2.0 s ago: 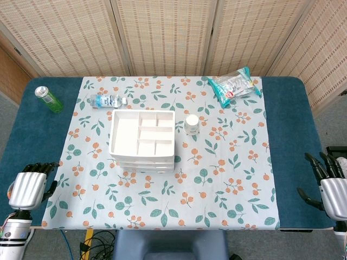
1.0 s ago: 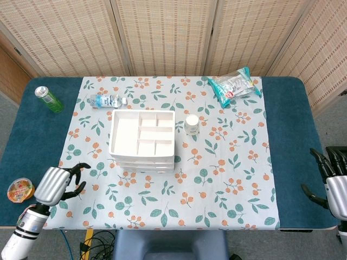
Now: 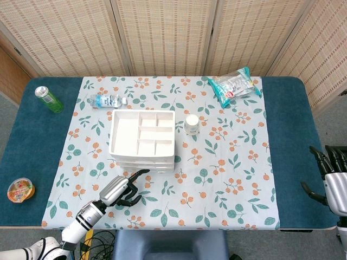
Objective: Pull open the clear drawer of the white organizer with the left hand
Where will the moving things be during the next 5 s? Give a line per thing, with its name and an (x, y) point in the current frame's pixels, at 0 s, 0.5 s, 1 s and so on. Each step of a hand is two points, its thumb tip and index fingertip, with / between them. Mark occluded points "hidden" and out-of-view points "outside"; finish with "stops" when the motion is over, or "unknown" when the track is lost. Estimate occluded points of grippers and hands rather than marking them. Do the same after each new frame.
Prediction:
left hand: (141, 196)/(150, 171) (143, 192)/(148, 166) (146, 190)/(151, 163) (150, 188)/(154, 162) (151, 187)/(155, 164) (148, 190)/(154, 168) (142, 195)/(150, 173) (129, 188)/(138, 167) (124, 182)/(133, 161) (132, 182)/(142, 162) (135, 181)/(145, 163)
right hand: (302, 182)/(310, 146) (302, 179)/(310, 143) (303, 180)/(312, 144) (305, 180)/(315, 145) (305, 179)/(315, 144) (304, 179)/(314, 144) (305, 178)/(315, 143) (308, 176)/(318, 140) (310, 176)/(321, 141) (312, 177)/(324, 142) (313, 178)/(326, 142)

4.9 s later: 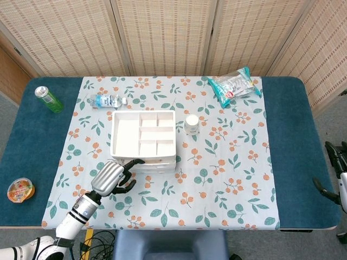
white organizer: (144, 141) (144, 141) (143, 142) (144, 143) (145, 146) (145, 146) (145, 146) (145, 147) (146, 147) stops
clear drawer: (144, 146) (144, 149) (143, 154) (143, 160) (144, 166) (144, 167) (144, 168) (144, 169) (145, 171) (146, 172) (145, 176)
short wooden pencil: (149, 161) (147, 164) (145, 168) (146, 174) (145, 182) (146, 183) (146, 183) (145, 184) (146, 185) (146, 187) (145, 191)
metal bead chain: hidden (121, 157) (119, 160) (119, 166) (119, 172) (119, 172) stops
left hand: (135, 180)/(145, 162) (135, 182)/(144, 166) (133, 185)/(142, 172) (132, 191)/(142, 178) (132, 197)/(142, 185) (133, 198)/(142, 186) (133, 198)/(142, 187) (133, 199)/(142, 188) (134, 200)/(142, 189) (135, 201)/(143, 191) (133, 203)/(141, 194)
right hand: (313, 178)/(326, 142) (313, 178)/(326, 142) (313, 178)/(326, 141) (314, 177)/(326, 141) (316, 178)/(329, 142) (316, 178)/(330, 142) (316, 178)/(331, 142) (317, 178)/(332, 143) (318, 179)/(333, 143) stops

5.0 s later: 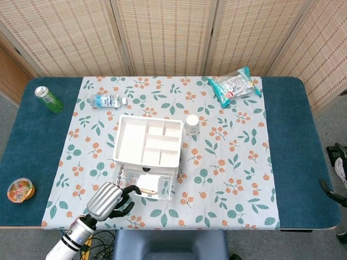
left hand: (133, 203)/(141, 194) (132, 204)/(139, 196) (136, 207)/(144, 199) (136, 208)/(147, 192) (129, 201)/(140, 184) (130, 193)/(146, 183) (134, 187)/(150, 177) (137, 184)/(154, 173) (138, 183)/(154, 171) (137, 182)/(152, 170) (135, 181)/(149, 169)

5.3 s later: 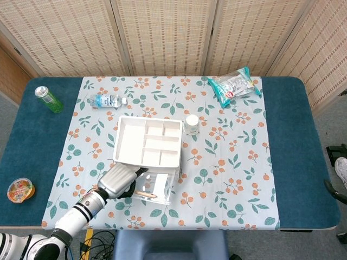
small black round object: (143, 170) (139, 179) (138, 181) (138, 181) (138, 181) hidden hidden hidden hidden hidden hidden
left hand: (134, 181)/(148, 169) (135, 184)/(144, 175) (134, 183)/(145, 172) (131, 184)/(142, 172) (135, 183)/(146, 173) (138, 183)/(149, 173) stops

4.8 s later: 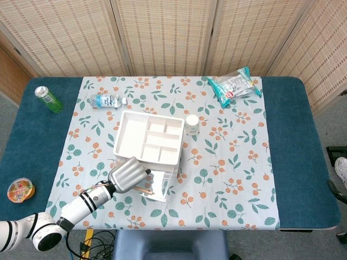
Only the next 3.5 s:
small black round object: hidden hidden (122, 164) (90, 164) (93, 176) hidden (130, 185) (130, 185)
left hand: (140, 180)/(150, 171) (142, 181)/(151, 173) (120, 166)/(130, 155) (88, 168)/(96, 153) (91, 181)/(100, 165) (106, 187)/(115, 172) (91, 177)/(98, 158) (48, 177)/(49, 159)
right hand: (327, 180)/(346, 145) (327, 180)/(346, 145) (324, 179)/(343, 144) (323, 180)/(340, 145) (323, 181)/(341, 145) (324, 180)/(342, 145) (316, 181)/(329, 145) (298, 183)/(303, 148)

